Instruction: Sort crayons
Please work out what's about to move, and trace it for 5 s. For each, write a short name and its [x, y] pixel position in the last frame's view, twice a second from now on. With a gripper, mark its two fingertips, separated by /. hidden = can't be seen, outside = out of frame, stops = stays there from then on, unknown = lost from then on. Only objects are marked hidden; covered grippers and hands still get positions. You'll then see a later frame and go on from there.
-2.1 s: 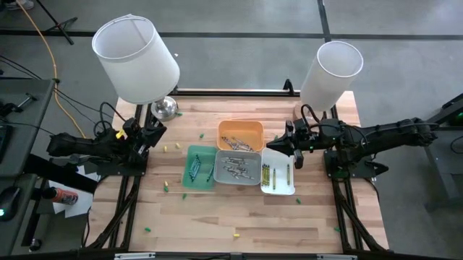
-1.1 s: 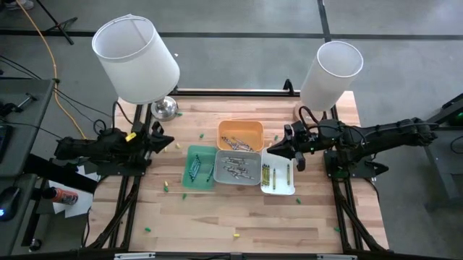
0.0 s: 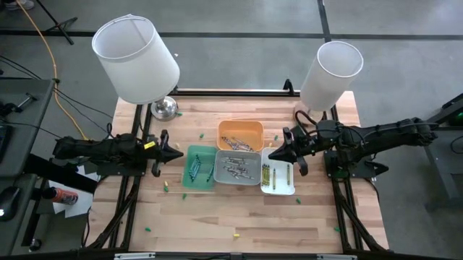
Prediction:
robot's right gripper: [269, 157]/[269, 157] [285, 156]/[285, 156] [303, 148]/[303, 148] [295, 136]/[295, 136] [296, 139]/[296, 139] [293, 148]/[293, 148] [290, 151]/[290, 151] [286, 155]/[286, 155] [286, 158]/[286, 158] [289, 155]/[289, 155] [291, 154]/[291, 154]

